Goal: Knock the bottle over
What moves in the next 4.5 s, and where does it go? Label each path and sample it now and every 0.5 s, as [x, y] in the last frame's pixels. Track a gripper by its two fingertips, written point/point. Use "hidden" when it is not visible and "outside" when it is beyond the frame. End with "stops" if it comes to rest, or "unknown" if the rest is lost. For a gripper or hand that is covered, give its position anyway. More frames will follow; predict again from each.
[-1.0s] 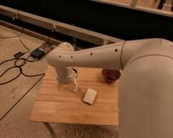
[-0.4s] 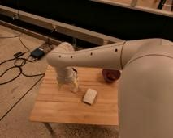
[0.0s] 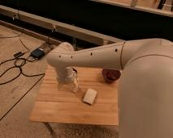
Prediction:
clear plastic bottle with white cap: [74, 82] [74, 82] [74, 82] [74, 82] [74, 82] [74, 82] [74, 82] [79, 80] [84, 77] [83, 75]
small black object: [73, 72] [73, 72] [73, 72] [73, 72] [73, 72] [73, 72] [73, 72] [71, 74] [69, 75] [69, 75]
robot's right gripper: [61, 91]/[78, 89] [61, 91]/[78, 89] [61, 91]/[78, 89] [61, 91]/[78, 89] [61, 91]/[78, 89] [58, 94]/[74, 90] [56, 90]/[72, 87] [58, 85]/[73, 82] [63, 80]/[77, 77] [63, 79]/[77, 76]

